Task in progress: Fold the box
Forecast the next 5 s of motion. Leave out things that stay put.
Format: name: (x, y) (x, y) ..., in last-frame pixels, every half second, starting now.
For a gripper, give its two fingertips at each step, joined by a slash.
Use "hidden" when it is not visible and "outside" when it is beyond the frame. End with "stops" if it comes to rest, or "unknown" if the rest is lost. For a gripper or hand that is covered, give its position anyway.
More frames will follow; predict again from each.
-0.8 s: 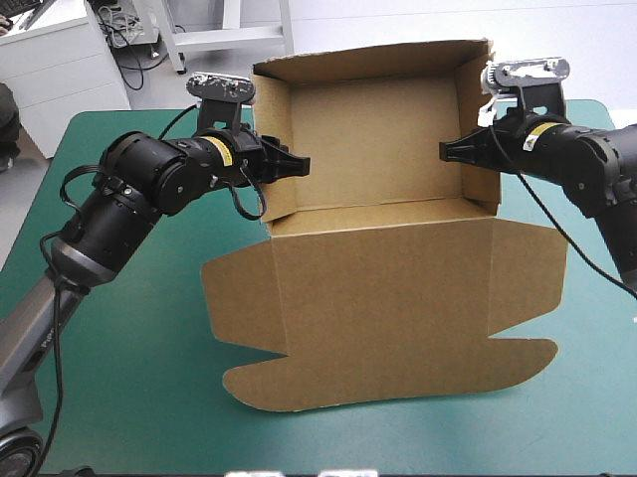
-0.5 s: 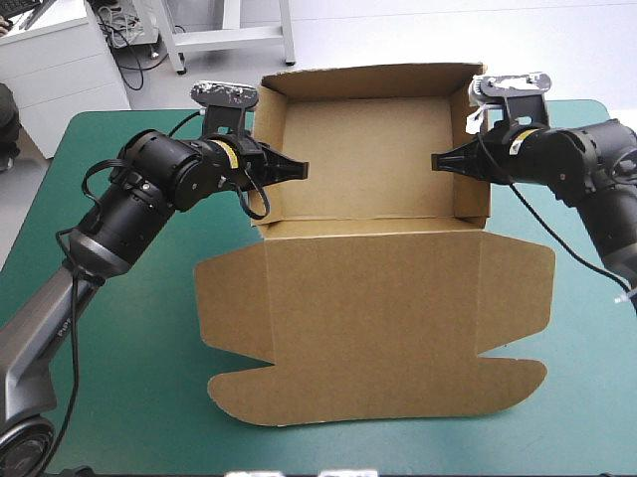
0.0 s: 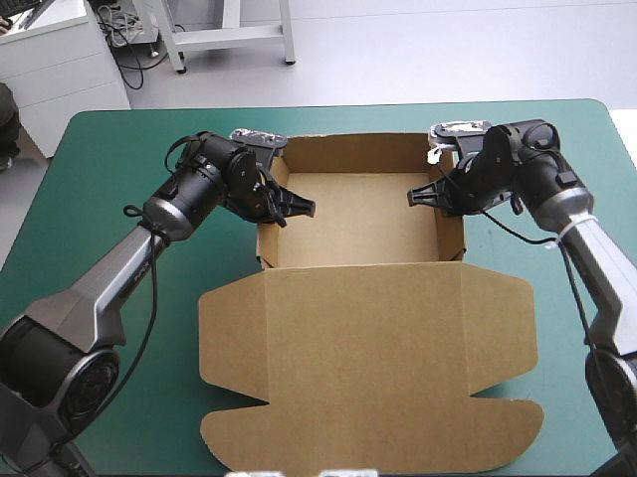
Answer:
brown cardboard box: (366, 314) (365, 332) (365, 335) (364, 336) (364, 336) (370, 333) (386, 326) (410, 304) (501, 265) (534, 270) (539, 272)
left gripper: (268, 214)/(276, 215) (273, 232)/(281, 233) (269, 227)/(284, 231) (255, 207)/(272, 212) (220, 195)/(231, 200) (185, 237)/(193, 242) (162, 293)/(169, 297) (143, 338)/(149, 341) (138, 334)/(144, 338) (141, 324)/(147, 327) (141, 323)/(148, 326)
right gripper: (443, 209)/(451, 208) (436, 235)/(444, 233) (422, 237)/(440, 232) (417, 229)/(440, 223) (420, 218)/(443, 213) (422, 219)/(442, 214) (432, 211)/(445, 207) (459, 189)/(467, 187) (578, 168)/(586, 167) (630, 186)/(635, 186) (627, 173)/(635, 174)

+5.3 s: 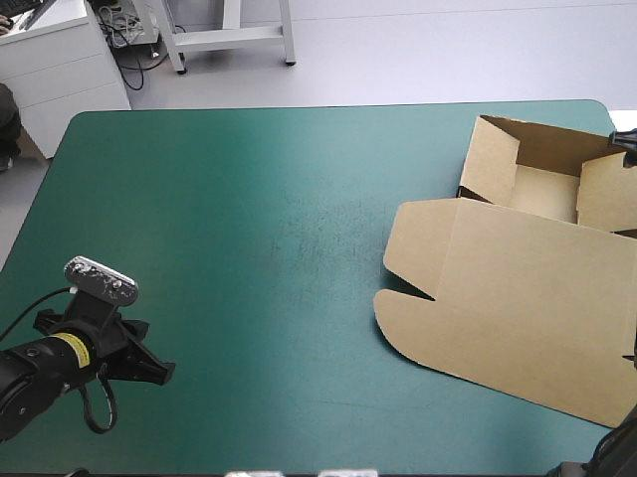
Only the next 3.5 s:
left gripper: (141, 322)/(148, 325) (150, 303)/(157, 306) (159, 284)/(166, 288) (161, 280)/(168, 284) (159, 285)/(166, 289) (151, 311)/(158, 315) (154, 347)/(161, 351) (158, 370)/(165, 374)
right gripper: (625, 165)/(635, 167) (569, 184)/(578, 184) (514, 205)/(522, 202) (515, 278)/(522, 274) (533, 302)/(540, 298) (531, 322)/(538, 318) (519, 358)/(526, 355) (512, 376)/(519, 373)

